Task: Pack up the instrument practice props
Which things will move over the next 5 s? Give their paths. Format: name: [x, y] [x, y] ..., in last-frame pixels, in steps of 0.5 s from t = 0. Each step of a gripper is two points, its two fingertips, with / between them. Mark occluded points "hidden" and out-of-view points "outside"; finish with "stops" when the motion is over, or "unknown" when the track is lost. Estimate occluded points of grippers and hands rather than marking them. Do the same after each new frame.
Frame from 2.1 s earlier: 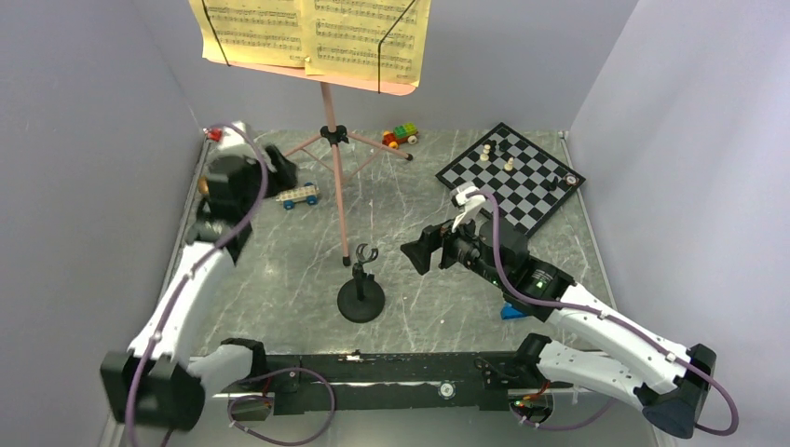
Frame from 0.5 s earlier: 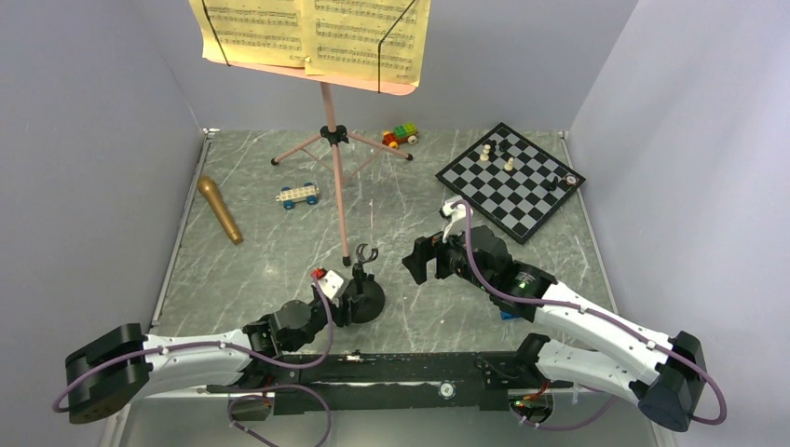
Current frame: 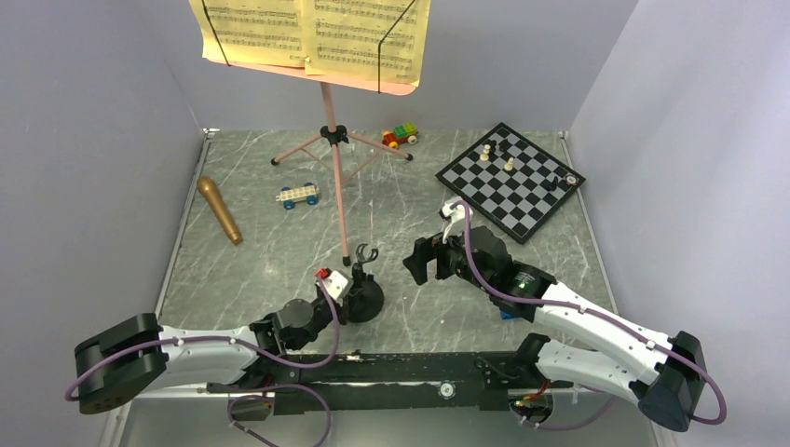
black microphone stand: [360, 288] [353, 283] [299, 253] [241, 252] [183, 251] [185, 257] stops
robot's left gripper: [361, 283]/[364, 286] [353, 278]/[356, 281] [256, 211]/[261, 209] [182, 243]/[186, 240] [178, 251]/[182, 248] [174, 251]/[190, 240] [168, 251]/[197, 225] [232, 211]/[269, 195] [309, 191]/[343, 193] [327, 188]/[350, 189] [341, 197]/[345, 197]

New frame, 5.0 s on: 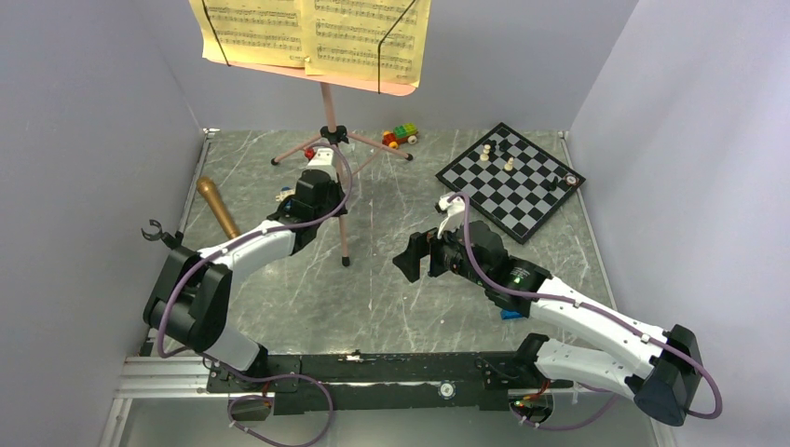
pink tripod music stand: [322, 116] [326, 130] [332, 145] [337, 153] [349, 152] stops
yellow sheet music page: [367, 40] [374, 52] [385, 64] [394, 71] [412, 69] stops
yellow sheet music page: [249, 32] [247, 43] [246, 56] [247, 64] [261, 63] stops
robot's left gripper: [341, 197]/[345, 197] [344, 215]/[348, 215] [349, 242]/[353, 242] [355, 254]/[359, 254] [366, 253]/[369, 253] [355, 256]/[371, 256] [335, 223]/[373, 228] [319, 178]/[352, 201] [352, 126]/[387, 165] [380, 98]/[417, 137] [393, 86]/[428, 123]
robot's right gripper: [395, 258]/[424, 245] [398, 256]/[427, 243] [402, 254]/[432, 241] [407, 252]/[438, 239] [408, 255]/[439, 242] [425, 231]/[460, 223] [486, 179]/[524, 180] [472, 161]/[503, 145] [458, 148]/[483, 131] [474, 127]/[490, 115] [465, 128]/[473, 119]

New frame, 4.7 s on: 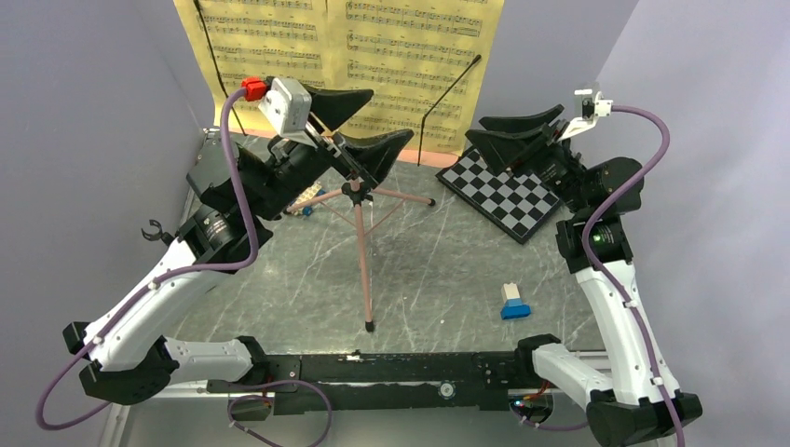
yellow sheet music page: [258, 65] [258, 65] [258, 65] [258, 65] [260, 65] [267, 66] stops
robot's left gripper: [375, 93]/[412, 129] [403, 91]/[436, 127] [417, 89]/[445, 122] [436, 103]/[449, 118] [443, 110]/[443, 110] [438, 114]/[438, 114] [436, 114]/[436, 114] [435, 113]/[435, 113] [428, 113]/[428, 113] [432, 118]/[432, 118] [429, 124]/[429, 124]
robot's right gripper: [469, 129]/[482, 118] [466, 126]/[471, 120] [462, 125]/[464, 122] [463, 124]/[463, 124] [463, 125]/[463, 125] [467, 133]/[467, 133] [471, 142]/[476, 134] [473, 139]/[473, 139] [485, 144]/[485, 144] [477, 149]/[488, 136] [473, 148]/[486, 134]

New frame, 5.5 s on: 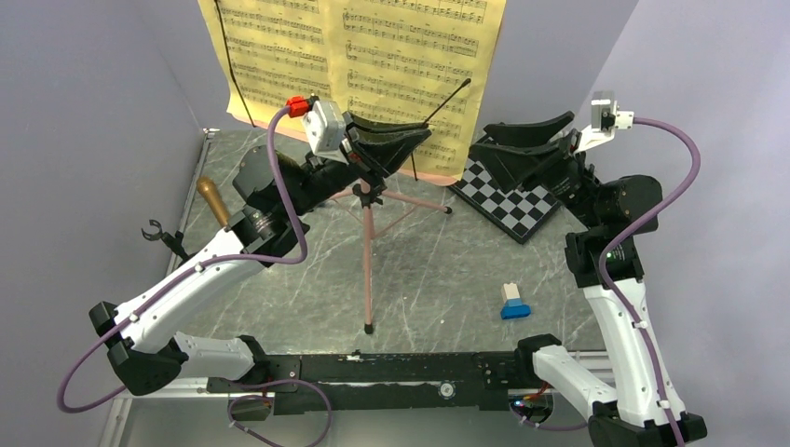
pink tripod music stand: [360, 158] [363, 159] [365, 159] [377, 160] [383, 161] stops
yellow sheet music page: [411, 85] [415, 86] [418, 87] [429, 90] [435, 91] stops
yellow sheet music page: [270, 69] [274, 69] [276, 69] [288, 68] [294, 68] stops
robot's right gripper: [474, 142]/[487, 125] [474, 136]/[480, 126] [477, 132]/[477, 132] [490, 147]/[490, 147] [490, 149]/[494, 143] [488, 145]/[488, 145] [497, 155]/[497, 155] [487, 159]/[499, 142] [480, 157]/[488, 143] [479, 160]/[488, 144] [484, 162]/[490, 150]

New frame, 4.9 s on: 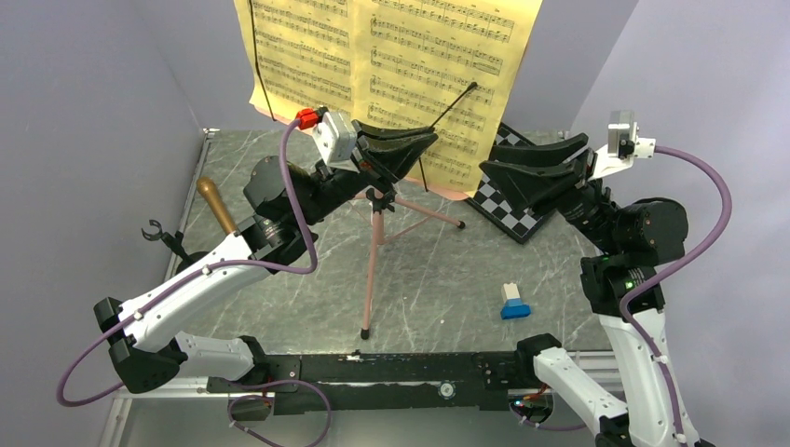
yellow sheet music page: [438, 91] [438, 92] [431, 94] [436, 94] [448, 95] [449, 99] [450, 99] [460, 101] [465, 102] [481, 105] [548, 114]
robot's right gripper: [483, 160]/[490, 147] [486, 166]/[493, 153] [482, 167]/[490, 150] [469, 155]/[483, 135] [471, 140]/[492, 126] [493, 144]/[516, 132] [483, 134]/[499, 123] [503, 143]/[509, 137] [496, 145]/[511, 132] [513, 142]/[513, 142] [544, 172]/[544, 172]

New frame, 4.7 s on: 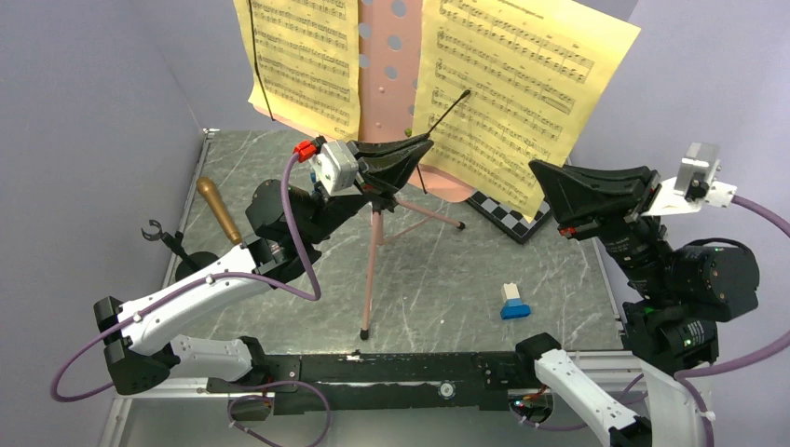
yellow sheet music page: [516, 100] [580, 127] [509, 197] [459, 234] [467, 209] [492, 155] [479, 112] [482, 123] [513, 146] [508, 169] [493, 183]
robot's left gripper: [431, 137]/[431, 137] [416, 122]/[435, 143] [397, 124]/[431, 163] [343, 178]/[377, 212] [321, 225]/[351, 245] [322, 238]/[350, 252] [326, 238]/[354, 253] [335, 241]/[364, 256] [337, 239]/[366, 255] [336, 238]/[364, 255] [329, 234]/[359, 248]
robot's right gripper: [533, 156]/[533, 156] [573, 196]/[573, 196] [545, 246]/[545, 246] [485, 249]/[485, 249] [500, 228]/[500, 228] [528, 159]/[528, 159] [500, 84]/[500, 84] [525, 124]/[525, 124] [520, 141]/[520, 141] [520, 189]/[523, 194] [507, 163]/[523, 178]

